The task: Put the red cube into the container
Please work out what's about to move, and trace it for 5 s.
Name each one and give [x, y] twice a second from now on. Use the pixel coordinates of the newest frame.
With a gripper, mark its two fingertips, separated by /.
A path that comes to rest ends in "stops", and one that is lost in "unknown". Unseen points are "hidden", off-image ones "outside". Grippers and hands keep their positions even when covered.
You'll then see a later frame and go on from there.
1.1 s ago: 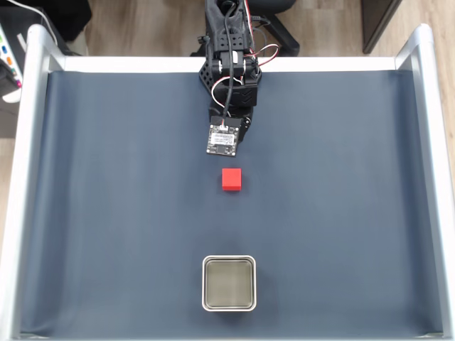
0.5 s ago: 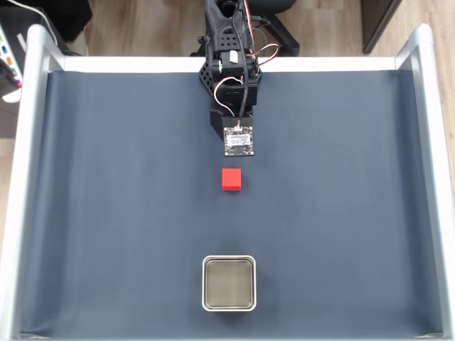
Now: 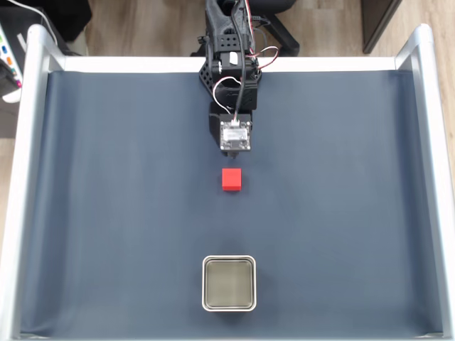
red cube: [232, 179] [232, 179] [232, 179] hidden hidden hidden hidden hidden hidden [229, 269] hidden
gripper: [229, 160]/[229, 160] [239, 157]/[240, 157] [225, 158]/[241, 159] [218, 173]/[247, 175] [218, 177]/[246, 179] [218, 183]/[245, 186] [217, 188]/[231, 190] [218, 182]/[230, 184] [215, 212]/[229, 213] [220, 262]/[235, 263] [222, 275]/[237, 277]

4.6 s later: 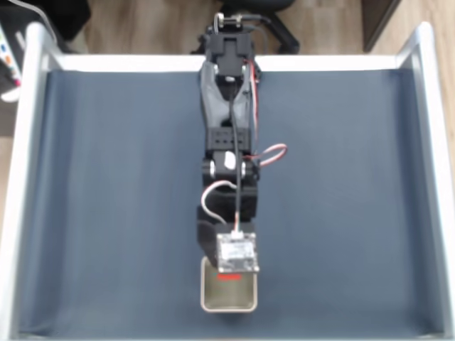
red cube: [229, 269] hidden hidden hidden hidden hidden hidden hidden [236, 296] stops
gripper: [222, 267]/[237, 268] [222, 278]/[237, 280] [222, 284]/[237, 287] [223, 285]/[238, 288] [225, 286]/[249, 291] [225, 286]/[240, 289] [226, 267]/[226, 267] [234, 202]/[234, 202] [232, 183]/[232, 183] [234, 167]/[234, 167] [231, 145]/[231, 145]

